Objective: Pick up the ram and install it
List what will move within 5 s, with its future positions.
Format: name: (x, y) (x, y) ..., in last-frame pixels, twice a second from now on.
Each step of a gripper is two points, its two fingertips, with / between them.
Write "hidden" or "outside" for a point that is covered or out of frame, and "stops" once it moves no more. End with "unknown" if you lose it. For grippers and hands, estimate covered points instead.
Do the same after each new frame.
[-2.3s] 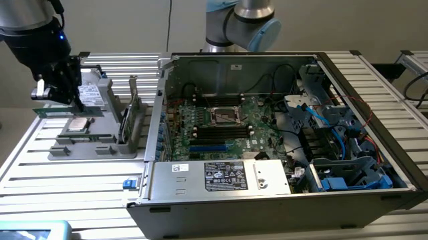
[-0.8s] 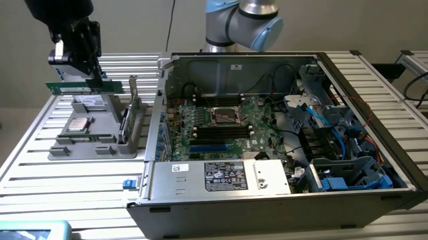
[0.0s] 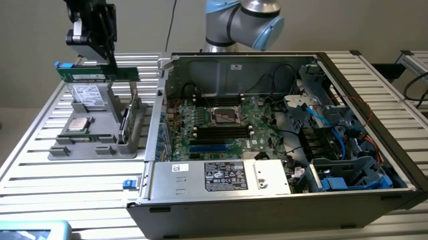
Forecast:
green RAM stick: (98, 75) (111, 74) (124, 73) (138, 72) (151, 71) (165, 71) (178, 71) (191, 72) (205, 72) (214, 72) (219, 70)
gripper: (112, 73)/(111, 74) (124, 70)/(124, 71) (137, 69)/(137, 70) (151, 69)/(150, 70) (164, 69)/(164, 70) (177, 69)/(177, 70) (191, 70)/(191, 70) (204, 70)/(204, 71) (217, 71)/(217, 71) (229, 71)/(229, 72) (234, 68)/(234, 69)

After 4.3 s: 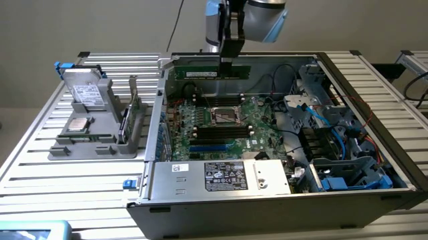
green RAM stick: (213, 73) (217, 70) (221, 68) (225, 66) (226, 65) (226, 65) (226, 65) (226, 67) (226, 70) (225, 73) (225, 76)
gripper: (224, 71)/(224, 72) (233, 70)/(233, 70) (235, 66)/(236, 66) (237, 64)/(237, 65) (237, 63)/(237, 63) (237, 62)/(237, 63) (237, 64)/(237, 64) (236, 65)/(237, 66) (236, 68)/(236, 69) (236, 72)/(236, 72) (235, 75)/(236, 75)

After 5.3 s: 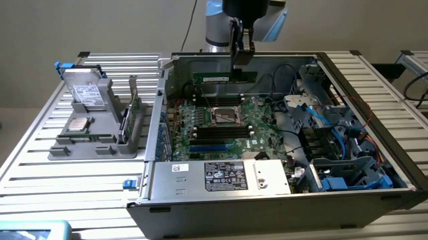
green RAM stick: (225, 78) (225, 81) (225, 85) (225, 88) (225, 91) (224, 94) (224, 97) (224, 100) (224, 102) (224, 104) (225, 107)
gripper: (235, 76)/(235, 77) (235, 79)/(235, 80) (234, 83)/(235, 83) (234, 86)/(235, 87) (234, 89)/(234, 90) (234, 93)/(234, 93) (234, 95)/(234, 96) (233, 98)/(233, 99) (233, 101)/(233, 101) (233, 103)/(233, 103) (234, 105)/(234, 106)

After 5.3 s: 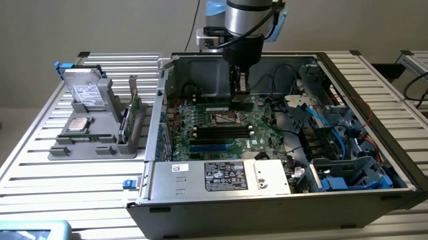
green RAM stick: (225, 108) (225, 111) (225, 113) (225, 115) (225, 117) (225, 119) (225, 120) (225, 122) stops
gripper: (234, 106)/(234, 107) (234, 109)/(234, 109) (233, 111)/(233, 112) (233, 114)/(233, 114) (233, 115)/(233, 116) (233, 117)/(234, 118) (233, 119)/(234, 119) stops

